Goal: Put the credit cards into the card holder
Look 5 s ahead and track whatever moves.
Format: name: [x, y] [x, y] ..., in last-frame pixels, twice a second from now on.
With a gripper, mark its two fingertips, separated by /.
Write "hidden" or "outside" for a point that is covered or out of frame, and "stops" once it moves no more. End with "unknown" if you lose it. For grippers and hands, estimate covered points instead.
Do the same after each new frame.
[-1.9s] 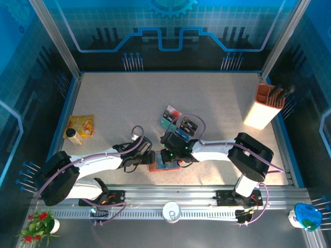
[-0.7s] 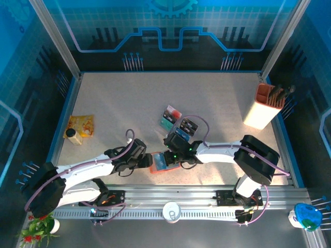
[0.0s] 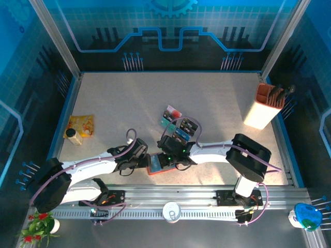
robot's left gripper: [139, 162]/[148, 161] [139, 161]/[149, 160] [140, 161]/[149, 160] [140, 160]/[147, 160] [140, 161]/[147, 160] [140, 161]/[147, 160] [139, 160]/[148, 160] [142, 151]/[154, 150] [147, 157]/[160, 157] stops
robot's right gripper: [161, 161]/[162, 160] [165, 158]/[169, 156] [178, 158]/[185, 156] [170, 158]/[171, 158] [162, 161]/[163, 161] [162, 162]/[162, 162] [160, 161]/[161, 161] [172, 153]/[173, 153] [174, 156]/[175, 156] [170, 157]/[170, 157] [169, 157]/[169, 157]

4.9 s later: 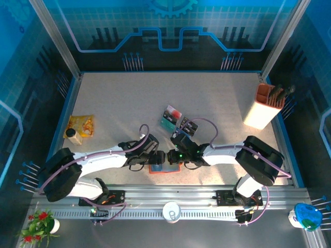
robot's left gripper: [148, 158]/[162, 158] [148, 159]/[159, 159] [148, 158]/[161, 159] [153, 155]/[166, 156] [153, 159]/[166, 160] [152, 159]/[163, 161] [153, 159]/[162, 161] [153, 159]/[163, 161] [149, 158]/[161, 160] [136, 153]/[151, 152] [131, 150]/[147, 147]
robot's right gripper: [169, 157]/[169, 157] [169, 157]/[172, 156] [173, 156]/[174, 156] [175, 156]/[175, 156] [172, 158]/[172, 158] [171, 157]/[171, 157] [169, 156]/[174, 155] [169, 158]/[172, 157] [167, 158]/[172, 157] [156, 158]/[163, 157] [147, 162]/[155, 161]

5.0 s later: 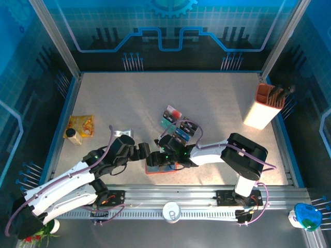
black credit card: [178, 139] hidden [178, 139] [178, 139] [178, 139] [178, 139] [178, 138] [177, 136] [175, 138] [169, 151] [165, 154]
robot's left gripper: [131, 150]/[147, 147] [132, 150]/[149, 147] [138, 154]/[155, 152] [138, 156]/[155, 155] [138, 156]/[156, 154] [139, 156]/[156, 154] [139, 156]/[156, 154] [138, 156]/[155, 155] [137, 156]/[154, 155] [135, 160]/[153, 160] [130, 165]/[148, 164]
robot's right gripper: [147, 162]/[155, 161] [154, 154]/[161, 153] [178, 134]/[185, 132] [175, 137]/[179, 134] [178, 139]/[181, 135] [180, 137]/[181, 137] [181, 135]/[181, 135] [177, 132]/[177, 132] [177, 133]/[177, 133] [173, 153]/[173, 153] [168, 153]/[169, 153]

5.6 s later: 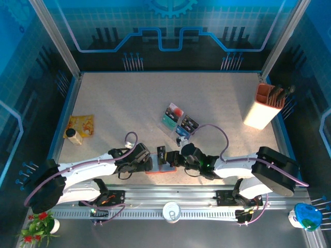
black credit card: [161, 155] [162, 157] [162, 159] [163, 161] [161, 161] [162, 162] [161, 163] [158, 165] [157, 165] [157, 165] [153, 165]
robot's left gripper: [129, 166]/[148, 164] [129, 166]/[148, 164] [129, 166]/[148, 164] [129, 166]/[148, 164] [129, 166]/[148, 164] [129, 166]/[147, 164] [129, 165]/[147, 164] [129, 166]/[147, 164] [127, 165]/[145, 162] [120, 170]/[138, 165] [120, 170]/[138, 166]
robot's right gripper: [166, 155]/[167, 155] [166, 157]/[166, 157] [168, 159]/[168, 159] [168, 160]/[168, 160] [167, 162]/[167, 162] [168, 162]/[168, 162] [166, 163]/[167, 163] [164, 164]/[164, 164] [163, 164]/[163, 165] [163, 164]/[163, 164] [158, 164]/[158, 164]

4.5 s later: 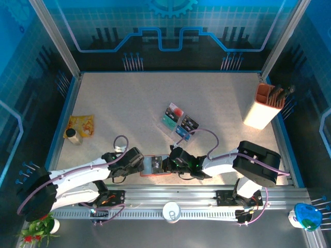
red card holder wallet: [155, 165] [155, 165] [155, 166] [156, 166] [156, 166] [169, 163] stops
black credit card: [157, 165] [153, 165] [152, 165] [152, 165] [151, 166] [164, 163] [167, 162] [168, 162] [166, 162] [164, 162] [163, 162]
robot's left gripper: [120, 170]/[138, 165] [120, 170]/[138, 166] [120, 169]/[139, 165] [125, 161]/[144, 158] [134, 158]/[153, 158] [139, 158]/[158, 158] [138, 160]/[156, 160] [138, 161]/[157, 161] [138, 161]/[156, 161] [138, 161]/[156, 162] [137, 159]/[155, 158]
robot's right gripper: [163, 164]/[163, 165] [159, 164]/[159, 164] [158, 162]/[163, 162] [170, 161]/[180, 159] [175, 161]/[177, 161] [189, 158]/[189, 158] [190, 156]/[192, 156] [179, 158]/[179, 158] [173, 160]/[174, 160] [168, 161]/[168, 161] [169, 157]/[169, 157]

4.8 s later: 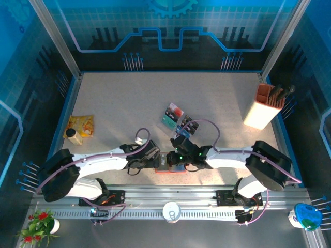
robot's left gripper: [137, 161]/[156, 161] [133, 161]/[152, 161] [132, 163]/[150, 163] [132, 162]/[150, 162] [141, 153]/[159, 152] [149, 158]/[167, 159] [150, 158]/[169, 159] [150, 160]/[168, 162] stops
robot's right gripper: [168, 159]/[168, 159] [171, 158]/[171, 158] [169, 159]/[170, 159] [168, 156]/[168, 156] [181, 153]/[182, 153] [181, 156]/[182, 156] [177, 158]/[177, 158] [176, 157]/[176, 157] [175, 155]/[179, 155] [173, 157]/[178, 156] [172, 157]/[176, 157]

